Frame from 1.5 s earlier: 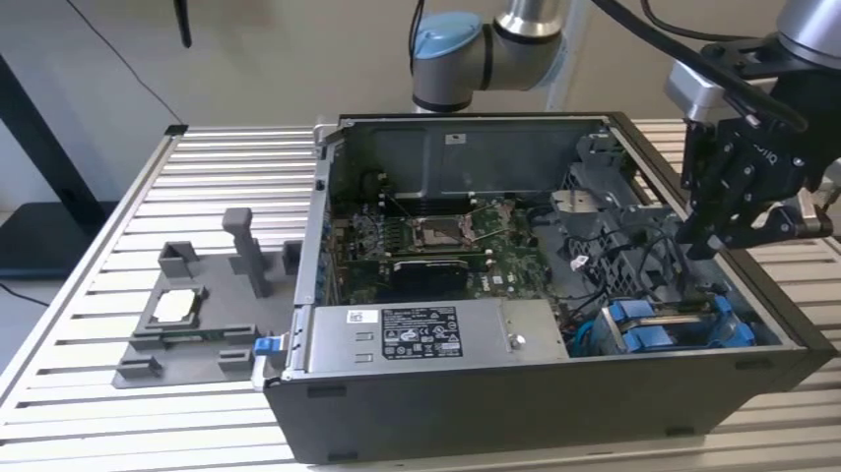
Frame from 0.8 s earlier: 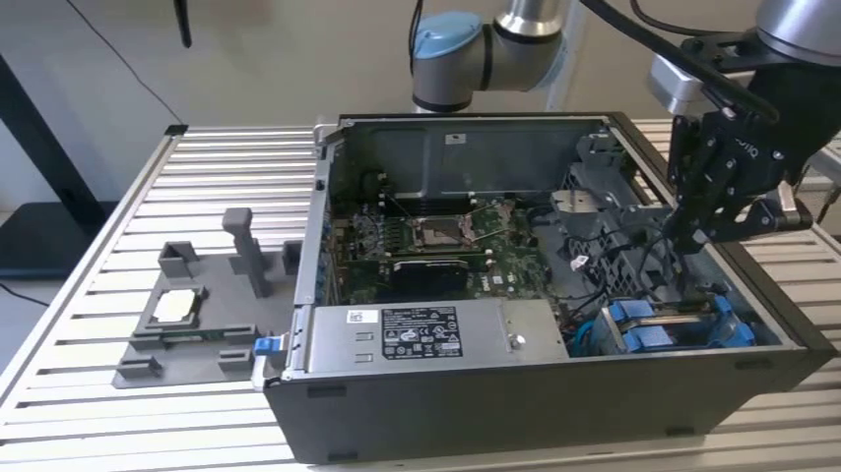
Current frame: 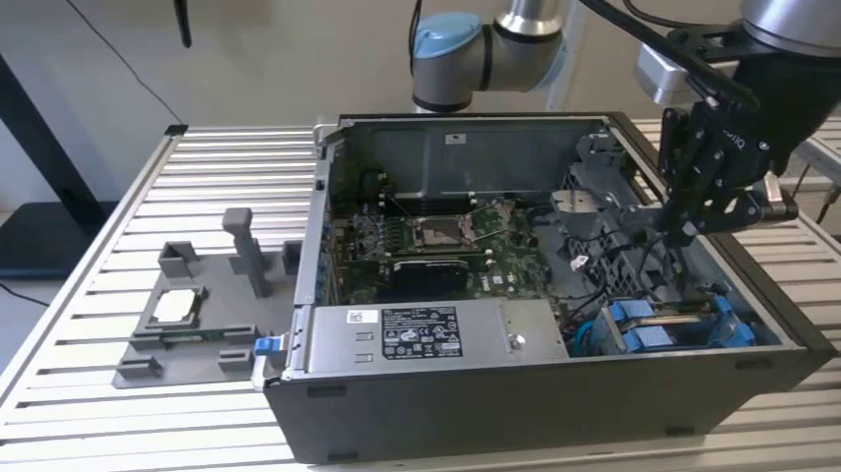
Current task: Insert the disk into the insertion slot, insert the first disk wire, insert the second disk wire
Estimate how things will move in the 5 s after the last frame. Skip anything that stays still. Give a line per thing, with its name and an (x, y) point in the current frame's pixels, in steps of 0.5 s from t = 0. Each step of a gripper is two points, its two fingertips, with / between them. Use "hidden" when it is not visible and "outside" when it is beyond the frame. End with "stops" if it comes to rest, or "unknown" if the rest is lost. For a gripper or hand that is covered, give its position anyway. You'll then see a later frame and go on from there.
gripper: (664, 229)/(673, 243) (657, 224)/(667, 238) (648, 219)/(657, 232) (641, 218)/(649, 231) (639, 223)/(648, 236) (634, 224)/(644, 237) (628, 222)/(639, 234) (626, 224)/(637, 236) stops

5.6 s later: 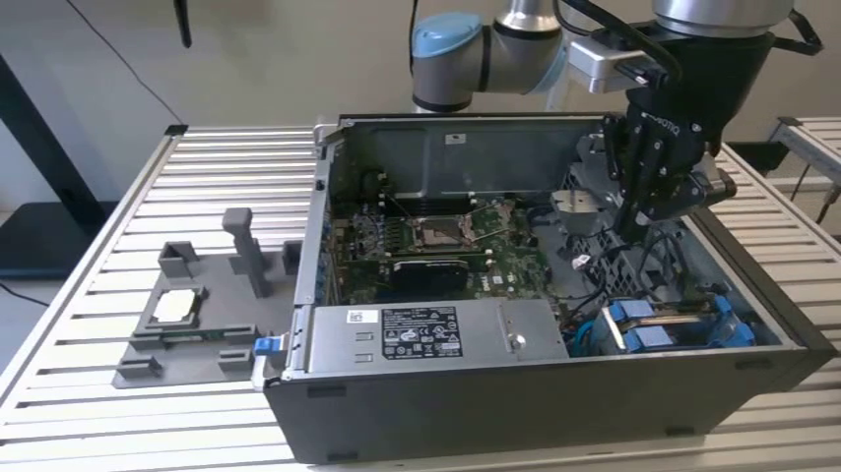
black disk cable: (610, 252) (610, 252) (610, 253) (612, 255) (613, 258) (615, 261) (617, 265) (619, 268) (621, 272) stops
gripper: (625, 232)/(629, 236) (625, 232)/(629, 236) (626, 232)/(629, 236) (626, 234)/(630, 238) (629, 242)/(633, 246) (635, 250)/(639, 255) (643, 258)/(647, 262) (647, 263)/(651, 267) (648, 266)/(652, 271) stops

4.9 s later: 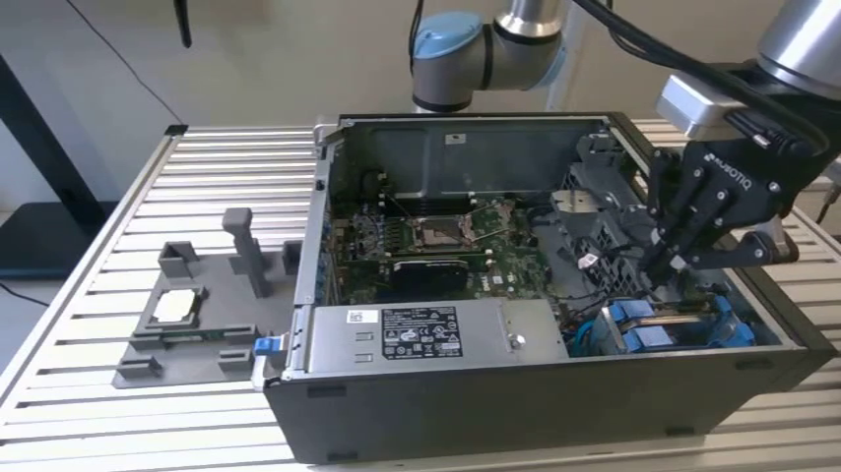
gripper: (651, 269)/(655, 274) (654, 268)/(658, 273) (659, 267)/(662, 272) (661, 270)/(665, 275) (665, 274)/(668, 279) (663, 279)/(667, 284) (662, 284)/(666, 289) stops

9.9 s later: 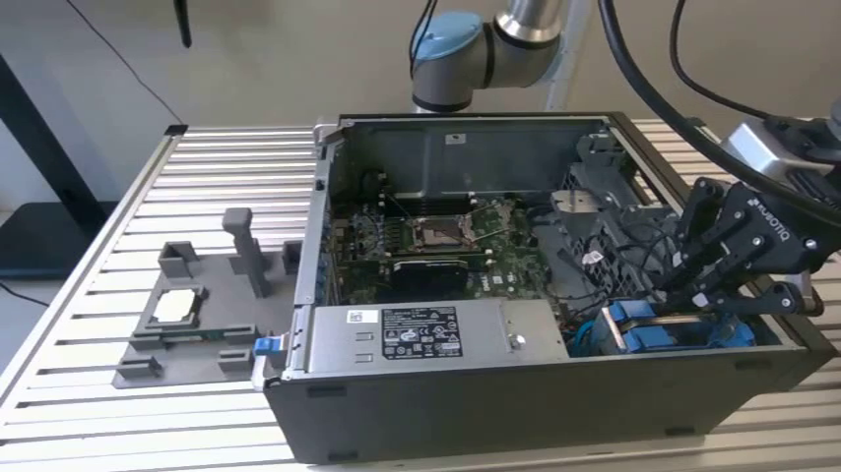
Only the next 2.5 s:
gripper: (664, 286)/(674, 305) (666, 284)/(676, 303) (670, 279)/(680, 298) (678, 267)/(690, 286) (687, 254)/(699, 274) (693, 247)/(705, 266)

